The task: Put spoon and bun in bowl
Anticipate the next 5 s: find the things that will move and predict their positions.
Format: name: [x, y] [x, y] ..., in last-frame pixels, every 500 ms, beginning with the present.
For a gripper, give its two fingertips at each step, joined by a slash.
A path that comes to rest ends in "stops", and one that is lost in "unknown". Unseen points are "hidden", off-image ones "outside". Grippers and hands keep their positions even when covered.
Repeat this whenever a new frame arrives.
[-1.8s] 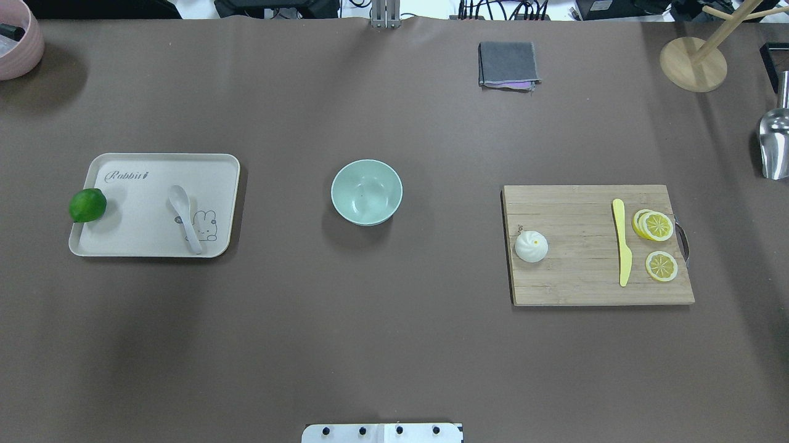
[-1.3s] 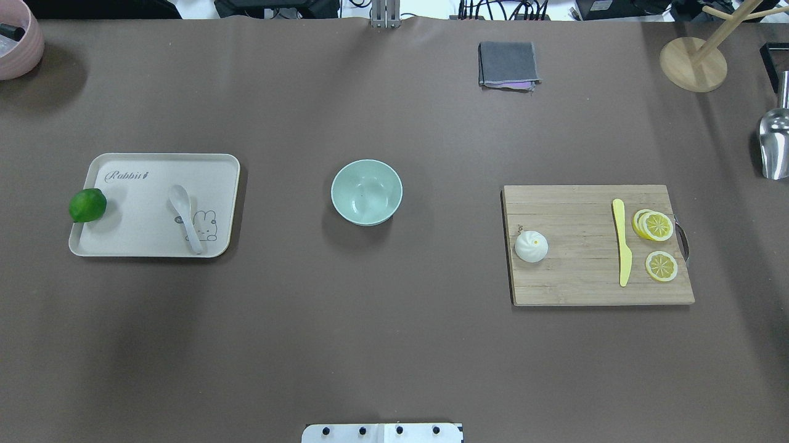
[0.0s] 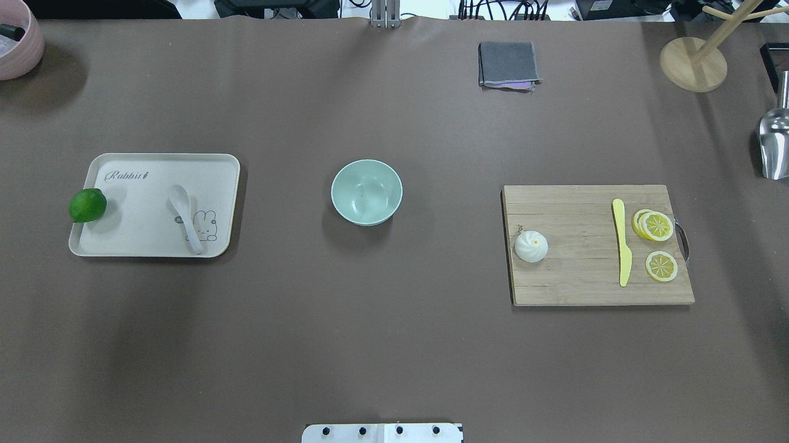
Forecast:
robot's left gripper: outside outside outside outside outside outside outside outside outside outside/[8, 104] [28, 105]/[79, 107]
robot's right gripper: outside outside outside outside outside outside outside outside outside [770, 128]/outside [757, 132]/outside

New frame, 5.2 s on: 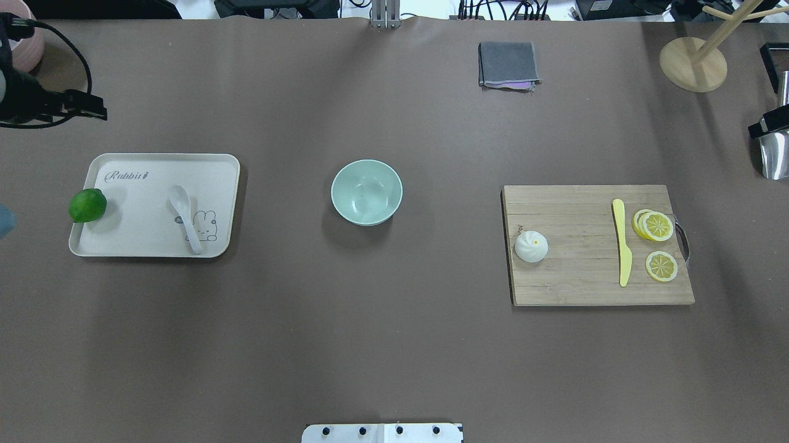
white ceramic spoon: [185, 217] [185, 217] [185, 217] [185, 217] [185, 217] [185, 217] [185, 217] [196, 210] [214, 197] [233, 185] [254, 177]
robot's left gripper: [52, 116]/[104, 115] [109, 147]/[157, 137] [144, 175]/[190, 163] [166, 203]/[211, 191] [172, 217]/[216, 206] [169, 221]/[212, 211] [176, 222]/[199, 217] [183, 223]/[196, 220] [195, 213]/[203, 211] [226, 195]/[234, 193] [254, 184]/[263, 182]
robot's right gripper: [753, 133]/outside [733, 136]/[774, 133] [682, 148]/[722, 149] [655, 163]/[695, 161] [637, 172]/[677, 170] [615, 179]/[655, 179] [611, 181]/[651, 180] [610, 182]/[650, 182] [607, 184]/[648, 184] [569, 205]/[611, 205] [516, 246]/[558, 243]

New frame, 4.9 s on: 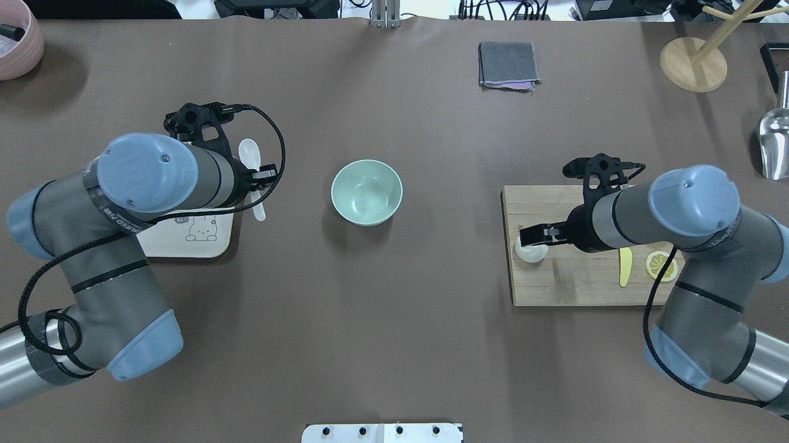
white ceramic spoon: [253, 177] [260, 176] [265, 176] [269, 176] [292, 180] [332, 189] [366, 203] [374, 206] stops
white steamed bun: [531, 246] [531, 246] [533, 243] [535, 221] [520, 201] [501, 191] [497, 191] [493, 195] [475, 195] [411, 187] [370, 181]
robot's left gripper: [251, 185]/[260, 183] [260, 184]/[269, 182] [264, 185]/[273, 183] [266, 185]/[275, 183] [289, 188]/[298, 186] [328, 196]/[337, 195] [364, 209]/[373, 207] [372, 206]/[381, 204] [345, 199]/[389, 190] [234, 162]/[286, 164] [170, 144]/[224, 150]
robot's right gripper: [524, 239]/[566, 237] [507, 255]/[547, 251] [517, 247]/[551, 244] [527, 231]/[541, 230] [509, 200]/[519, 200] [492, 193]/[499, 193] [489, 193]/[496, 193] [485, 196]/[492, 197] [469, 198]/[475, 199] [405, 190]/[412, 191] [374, 181]/[381, 182]

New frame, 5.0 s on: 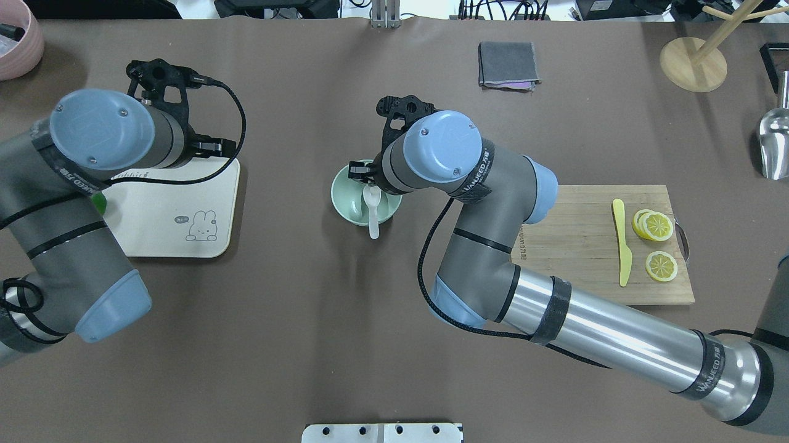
white steamed bun: [367, 181] [353, 191] stops
robot's left gripper: [168, 143]/[222, 149] [160, 135]/[214, 142] [159, 133]/[214, 140] [126, 132]/[182, 139] outside/[51, 110] outside outside outside outside outside outside
robot's right gripper: [373, 181]/[380, 182] [347, 177]/[377, 180] [355, 167]/[403, 169] [475, 178]/[520, 165] [603, 152]/[652, 135] [725, 155]/[774, 145] outside outside outside outside outside

